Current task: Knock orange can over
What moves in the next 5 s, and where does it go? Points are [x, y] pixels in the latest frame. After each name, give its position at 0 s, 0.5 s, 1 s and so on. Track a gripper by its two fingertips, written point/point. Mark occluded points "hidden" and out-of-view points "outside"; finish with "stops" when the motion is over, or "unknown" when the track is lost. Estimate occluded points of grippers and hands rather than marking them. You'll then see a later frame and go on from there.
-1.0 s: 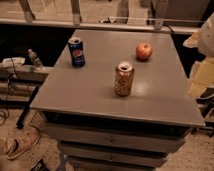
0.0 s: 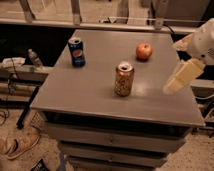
orange LaCroix can: [124, 79] [124, 79] [124, 79] [124, 79] [124, 79] [124, 79] [124, 79] [125, 79] [126, 78] [137, 76] [143, 75]
robot gripper: [166, 91]/[174, 46] [149, 89]/[158, 48] [131, 86]/[143, 51] [127, 85]/[138, 50] [123, 86]/[133, 49] [121, 88]/[129, 52] [119, 86]/[126, 55] [118, 82]/[122, 59] [116, 78]/[119, 63] [127, 77]/[129, 62] [132, 77]/[133, 62]

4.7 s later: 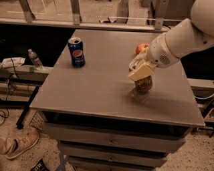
orange LaCroix can: [141, 75] [145, 75] [140, 75] [131, 77] [128, 79] [126, 81] [123, 82] [121, 83] stops
robot gripper: [130, 77]/[132, 62] [133, 78]/[134, 63] [128, 80]/[128, 65] [121, 85]/[120, 68] [116, 88]/[115, 70] [112, 91]/[111, 72] [109, 94]/[108, 73] [107, 95]/[105, 75] [106, 95]/[104, 75] [108, 97]/[104, 73] [111, 105]/[102, 67]

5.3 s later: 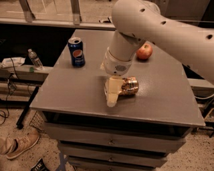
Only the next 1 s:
robot gripper: [111, 105]/[102, 67] [120, 103]/[111, 65] [136, 99]/[129, 61]

